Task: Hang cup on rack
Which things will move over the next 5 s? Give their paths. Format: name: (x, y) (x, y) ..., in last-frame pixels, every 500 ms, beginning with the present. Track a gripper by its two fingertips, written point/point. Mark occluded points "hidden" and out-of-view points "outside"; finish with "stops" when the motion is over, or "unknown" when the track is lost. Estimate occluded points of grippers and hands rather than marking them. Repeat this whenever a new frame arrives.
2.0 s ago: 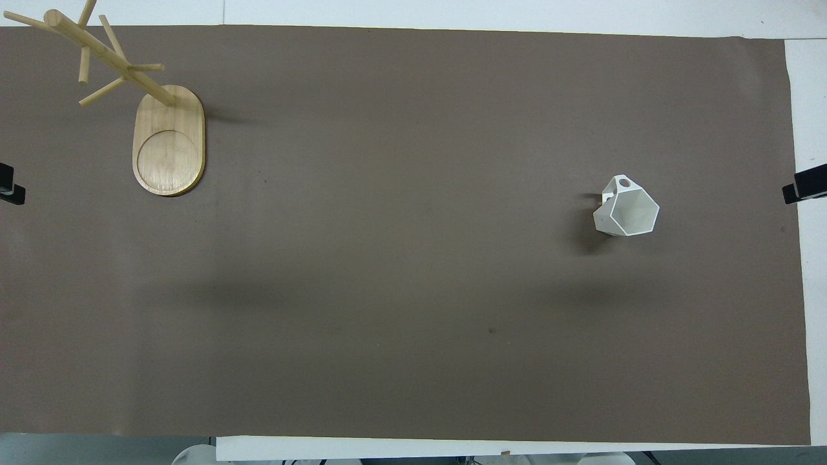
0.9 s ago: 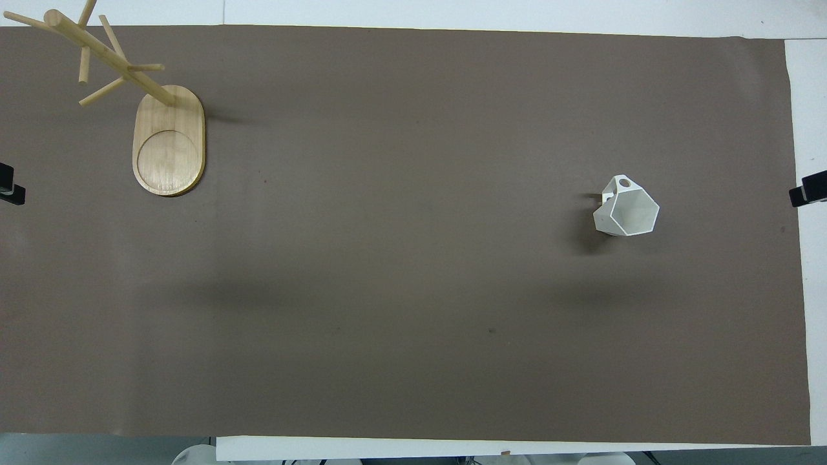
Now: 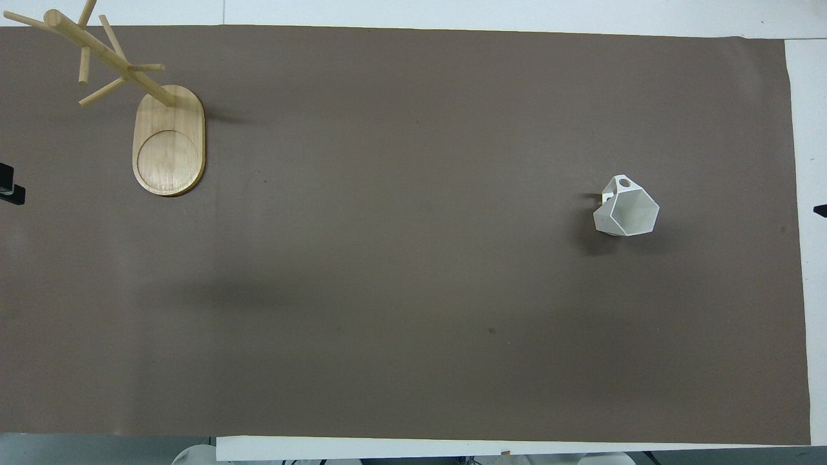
white hexagonal cup: (627, 208) (627, 208) (627, 208) (627, 208) (627, 208) (626, 208) (626, 208) (620, 207) (598, 193) (486, 135) (404, 144)
robot's left gripper: (15, 197)/outside (15, 197)/outside (15, 197)/outside (15, 197)/outside (15, 197)/outside (15, 197)/outside (15, 197)/outside (15, 197)/outside (15, 197)/outside (69, 191)/outside (237, 173)/(174, 201)
robot's right gripper: outside/(821, 210) (780, 165)/(778, 221) (717, 180)/(719, 229) (667, 188)/(672, 235) (651, 193)/(654, 239) (633, 186)/(635, 232) (619, 190)/(622, 236) (604, 200)/(608, 245) (585, 185)/(587, 223) (464, 125)/(460, 166) (388, 130)/(379, 170)

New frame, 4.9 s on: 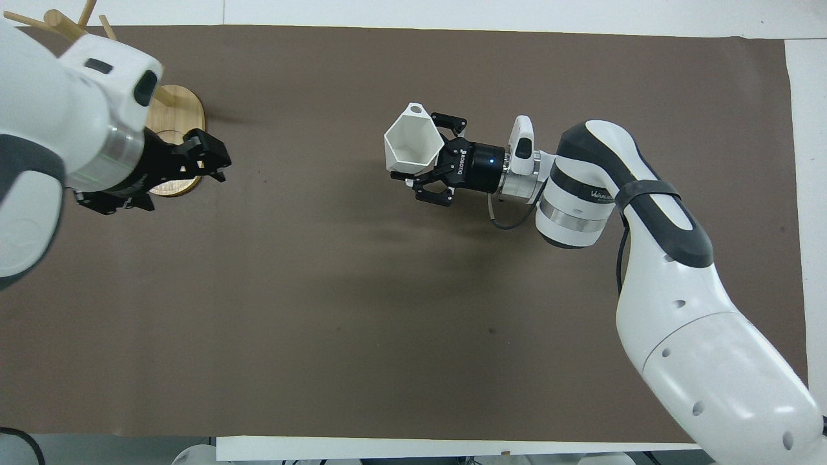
white hexagonal cup: (412, 141) (356, 159) (335, 165) (337, 165) (339, 165) (325, 153) (268, 123) (234, 115) (212, 109) (192, 91) (177, 88)
robot's left gripper: (214, 174)/(149, 201) (296, 169)/(239, 196) (310, 163)/(256, 188) (321, 174)/(294, 185) (313, 177)/(311, 178) (306, 168)/(304, 169) (237, 127)/(235, 129) (221, 146)/(220, 147) (194, 132)/(194, 133) (180, 114)/(179, 115) (165, 109)/(164, 110)
robot's right gripper: (398, 131)/(390, 171) (338, 146)/(325, 185) (330, 154)/(316, 193) (333, 154)/(319, 193) (334, 153)/(319, 192) (355, 138)/(336, 185) (472, 117)/(462, 168) (633, 148)/(638, 199) (734, 166)/(731, 217) (777, 160)/(745, 203) outside/(809, 217)

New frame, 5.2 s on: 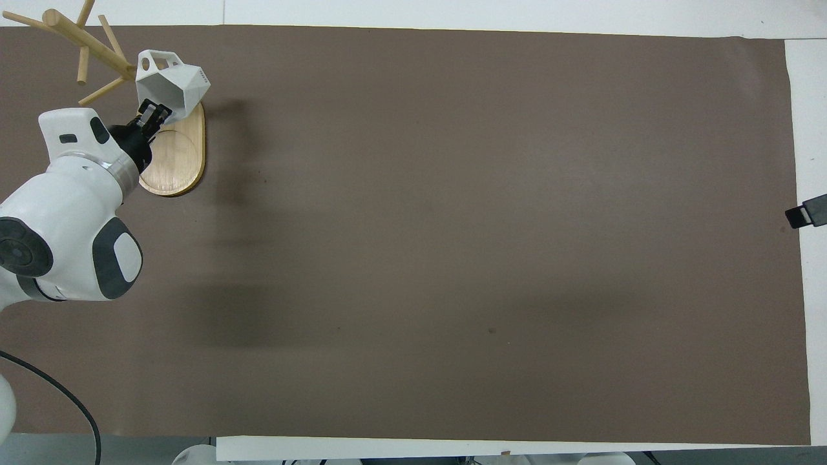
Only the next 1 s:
robot's left gripper: (162, 109)/(161, 111) (153, 99)/(146, 115) (134, 112)/(102, 155)
robot's right gripper: outside/(793, 218) outside/(780, 219) outside/(765, 220)

